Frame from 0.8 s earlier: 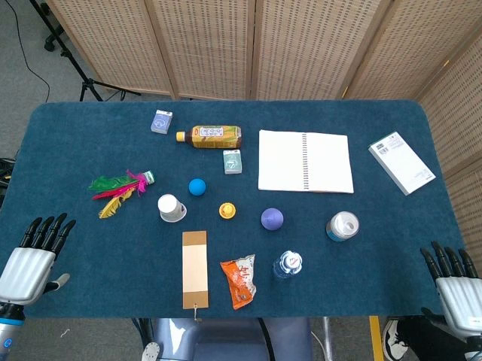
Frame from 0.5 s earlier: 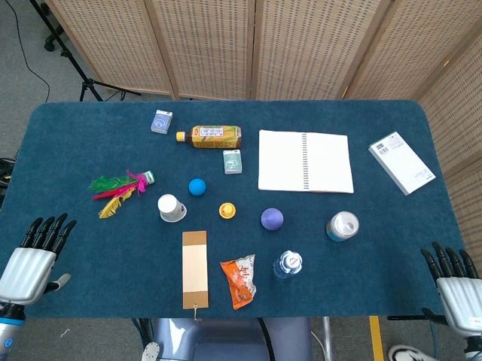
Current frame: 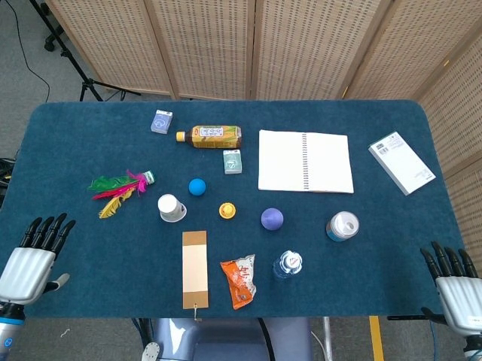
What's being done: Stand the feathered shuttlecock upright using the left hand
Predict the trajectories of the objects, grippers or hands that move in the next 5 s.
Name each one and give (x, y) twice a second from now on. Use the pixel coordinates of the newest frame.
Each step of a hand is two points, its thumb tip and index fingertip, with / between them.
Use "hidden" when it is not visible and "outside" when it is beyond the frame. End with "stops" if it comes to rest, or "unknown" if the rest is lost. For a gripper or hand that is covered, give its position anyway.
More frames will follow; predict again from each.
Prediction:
colourful feathered shuttlecock: (123, 189) (123, 189) (123, 189) (123, 189) (123, 189) (123, 189) (123, 189) (123, 189) (123, 187) (125, 184) (127, 179)
left robot hand: (67, 276)/(75, 221) (73, 259)/(79, 207) (81, 237)/(85, 195) (90, 209)/(92, 182) (75, 194)/(74, 171) (77, 199)/(75, 180) (83, 197)/(81, 179) (91, 194)/(88, 177) (98, 191)/(96, 178) (99, 184)/(97, 177) (102, 175)/(101, 171)

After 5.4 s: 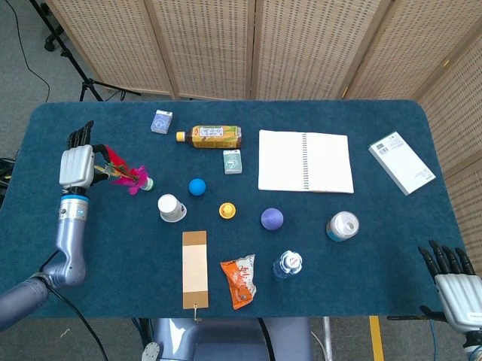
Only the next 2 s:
colourful feathered shuttlecock: (127, 174) (112, 183) stops
left robot hand: (109, 166)/(108, 162) (114, 156)/(108, 160) (114, 149)/(109, 155) (102, 183)/(95, 129) (66, 263)/(73, 208)
right robot hand: (420, 307)/(419, 247) (419, 308)/(419, 247) (420, 307)/(419, 247) (422, 305)/(421, 245) (427, 302)/(430, 241)

